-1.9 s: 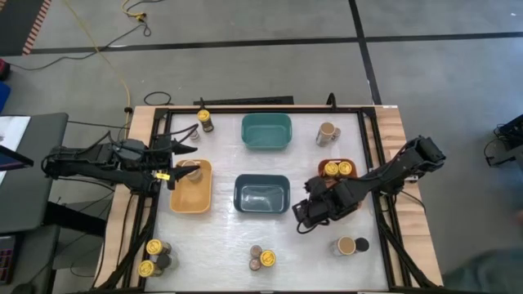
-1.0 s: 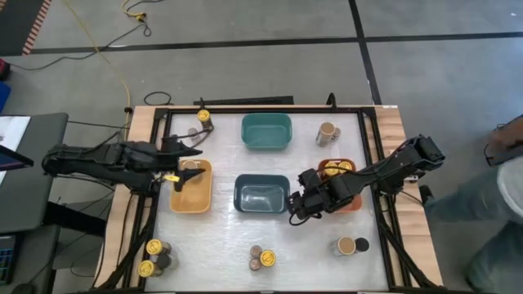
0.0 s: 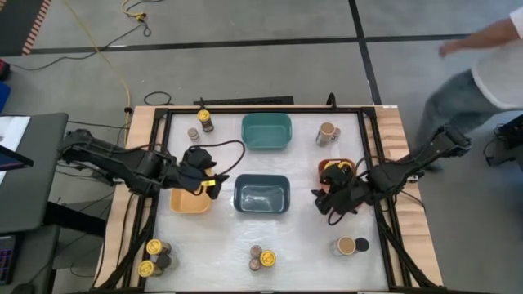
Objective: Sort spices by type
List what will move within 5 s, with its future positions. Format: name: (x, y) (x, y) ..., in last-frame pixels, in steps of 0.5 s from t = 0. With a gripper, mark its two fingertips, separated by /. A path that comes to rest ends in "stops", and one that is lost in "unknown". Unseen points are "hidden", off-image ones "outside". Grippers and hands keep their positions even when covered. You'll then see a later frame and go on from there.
robot's left gripper: (218, 164)/(229, 175) (213, 176)/(225, 186) (197, 185)/(211, 197) (191, 195)/(207, 205) (165, 215)/(182, 222) (153, 230)/(170, 236) (147, 236)/(164, 243) (148, 242)/(164, 249) (146, 245)/(161, 252) (144, 242)/(156, 248) (150, 219)/(162, 225)

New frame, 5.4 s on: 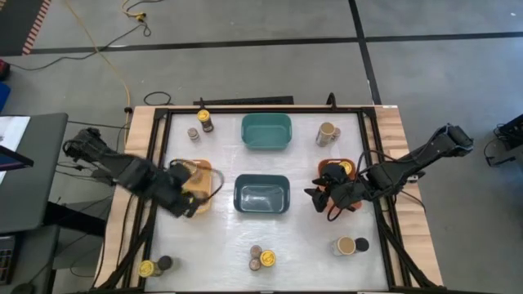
yellow-lidded spice jar: (195, 198) (227, 172) (244, 164) (250, 166) (250, 166) (250, 166) (250, 166) (251, 166) (253, 166) stops
robot's left gripper: (181, 193)/(192, 200) (219, 163)/(225, 172) (235, 156)/(239, 168) (242, 157)/(245, 169) (242, 156)/(245, 169) (242, 156)/(245, 169) (243, 156)/(245, 169) (243, 156)/(246, 169) stops
robot's right gripper: (304, 191)/(312, 182) (304, 187)/(312, 178) (283, 180)/(290, 169) (266, 174)/(273, 163) (258, 175)/(263, 162) (258, 172)/(264, 159) (260, 168)/(266, 158) (260, 167)/(267, 157) (270, 166)/(277, 155) (270, 169)/(279, 154) (267, 178)/(271, 158)

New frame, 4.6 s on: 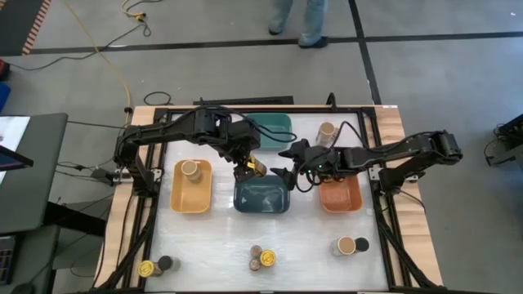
robot's left gripper: (246, 156)/(250, 168) (245, 155)/(250, 167) (245, 156)/(250, 168) (245, 156)/(250, 168) (247, 155)/(252, 168) (245, 149)/(252, 167) (215, 135)/(224, 154) (238, 147)/(243, 163) (247, 156)/(249, 172) (249, 157)/(251, 174) (252, 157)/(254, 174)
robot's right gripper: (270, 169)/(278, 154) (266, 176)/(270, 156) (251, 178)/(257, 159) (253, 176)/(256, 164) (253, 177)/(257, 166) (253, 178)/(257, 166) (272, 166)/(278, 155) (260, 167)/(265, 157) (253, 165)/(257, 155) stops

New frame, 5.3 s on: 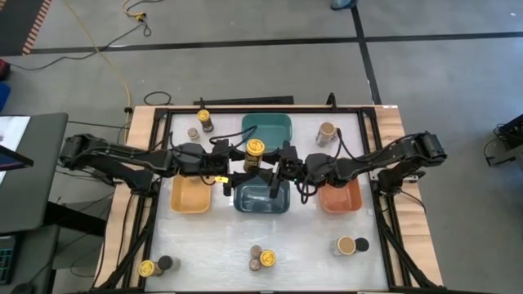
yellow-lidded spice jar: (253, 156) (253, 158) (254, 158) (255, 158) (256, 158) (256, 162) (255, 166) stops
robot's left gripper: (254, 156)/(257, 174) (258, 161)/(260, 174) (258, 161)/(260, 173) (258, 163)/(260, 175) (258, 163)/(260, 174) (257, 165)/(258, 177) stops
robot's right gripper: (250, 167)/(254, 156) (250, 168)/(254, 157) (250, 168)/(254, 158) (250, 168)/(254, 157) (251, 167)/(256, 156) (262, 176)/(269, 156) (277, 169)/(283, 150) (270, 166)/(276, 143) (260, 176)/(264, 153) (256, 177)/(261, 154) (253, 177)/(257, 156)

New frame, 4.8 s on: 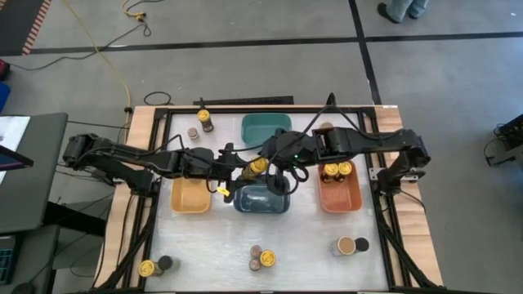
yellow-lidded spice jar: (255, 168) (254, 167) (255, 167) (273, 163) (308, 170) (336, 183) (346, 186) stops
robot's left gripper: (256, 167)/(256, 181) (256, 167)/(256, 180) (255, 167)/(257, 181) (256, 167)/(257, 183) (245, 162)/(246, 179) stops
robot's right gripper: (254, 178)/(258, 155) (253, 173)/(256, 156) (253, 172)/(256, 157) (264, 169)/(269, 156) (305, 170)/(313, 158) (333, 184)/(344, 177) (343, 183)/(354, 177) stops

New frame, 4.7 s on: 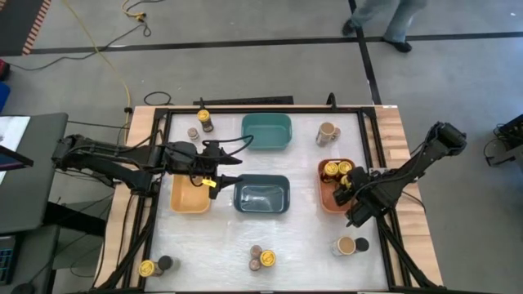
robot's left gripper: (243, 163)/(243, 179) (242, 163)/(243, 179) (242, 163)/(243, 179) (242, 163)/(243, 179) (242, 163)/(243, 179) (241, 164)/(243, 179) (235, 169)/(237, 184) stops

